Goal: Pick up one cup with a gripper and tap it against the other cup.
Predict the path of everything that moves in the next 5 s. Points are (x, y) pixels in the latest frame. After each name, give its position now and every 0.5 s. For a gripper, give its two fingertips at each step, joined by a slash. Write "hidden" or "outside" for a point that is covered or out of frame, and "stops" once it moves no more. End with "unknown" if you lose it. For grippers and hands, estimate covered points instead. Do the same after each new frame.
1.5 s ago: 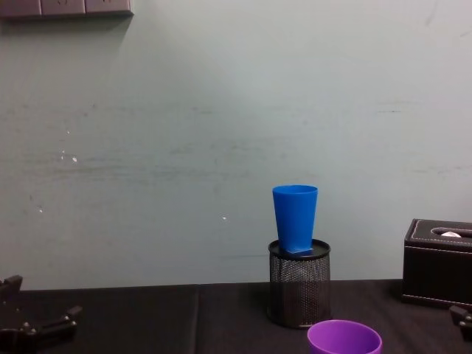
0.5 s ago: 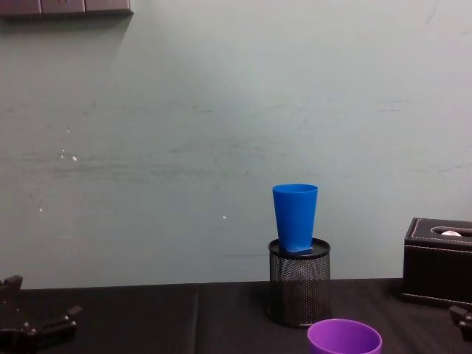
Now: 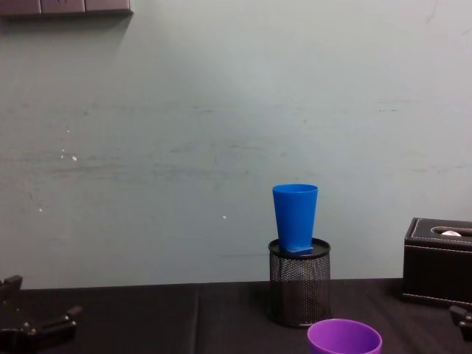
right gripper: (453, 312)/(471, 284) (453, 312)/(471, 284) (453, 311)/(471, 284) (456, 321)/(471, 291) outside (409, 353)/(435, 349) (383, 353)/(413, 346) (350, 353)/(383, 343) (336, 353)/(370, 341) (314, 353)/(355, 335) (306, 353)/(349, 333)

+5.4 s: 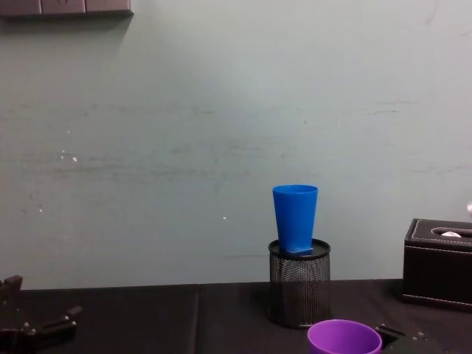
right gripper: (306, 353)/(349, 333) (306, 353)/(349, 333) (306, 353)/(349, 333) (306, 353)/(349, 333) (306, 353)/(349, 333) (306, 353)/(349, 333) (307, 353)/(348, 334) (309, 353)/(346, 336) (311, 353)/(343, 339) (311, 353)/(343, 339) (316, 353)/(350, 331)

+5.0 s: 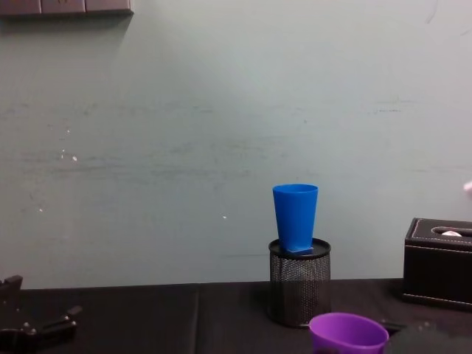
purple plastic cup: (347, 353) (341, 318) (336, 299) (330, 280) (330, 280) (330, 280) (330, 280) (330, 280) (330, 280) (326, 271) (314, 219)
right gripper: (316, 353)/(350, 331) (310, 309)/(341, 285) (305, 288)/(335, 265) (299, 268)/(328, 245) (299, 268)/(328, 245) (299, 267)/(328, 245) (299, 267)/(328, 245) (299, 267)/(328, 245) (299, 267)/(328, 245) (295, 258)/(324, 237) (286, 205)/(314, 190)

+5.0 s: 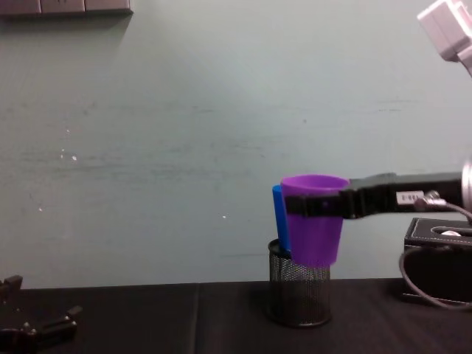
purple plastic cup: (314, 219) (307, 196) (305, 187) (304, 183) (302, 180) (300, 176) stops
right gripper: (286, 205)/(314, 190) (281, 181)/(306, 170) (280, 172)/(305, 161) (278, 169)/(304, 158) (277, 166)/(302, 155) (275, 162)/(301, 152) stops

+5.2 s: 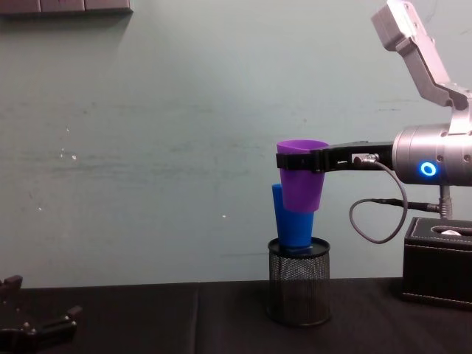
purple plastic cup: (302, 175) (302, 175) (302, 175) (302, 175) (302, 174) (301, 171) (308, 180) (320, 201) (331, 223) (337, 247) (336, 269)
right gripper: (278, 161)/(303, 151) (278, 161)/(303, 151) (278, 161)/(303, 151) (278, 161)/(303, 151) (277, 160)/(303, 150) (276, 156)/(301, 146) (282, 164)/(308, 153) (293, 187)/(321, 172) (304, 209)/(333, 191) (310, 234)/(339, 213) (307, 257)/(337, 235)

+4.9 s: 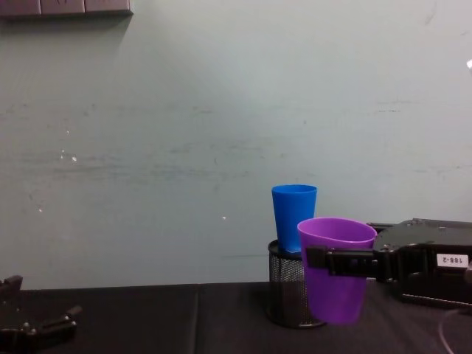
purple plastic cup: (336, 269) (336, 270) (336, 270) (336, 270) (334, 271) (332, 275) (331, 306) (333, 346) (331, 353) stops
right gripper: (308, 257)/(337, 235) (307, 257)/(336, 235) (307, 257)/(336, 235) (307, 257)/(336, 235) (306, 259)/(335, 236) (302, 264)/(331, 238) (302, 298)/(331, 267) (305, 343)/(332, 314) (303, 352)/(330, 341) (302, 353)/(331, 345) (298, 353)/(336, 340)

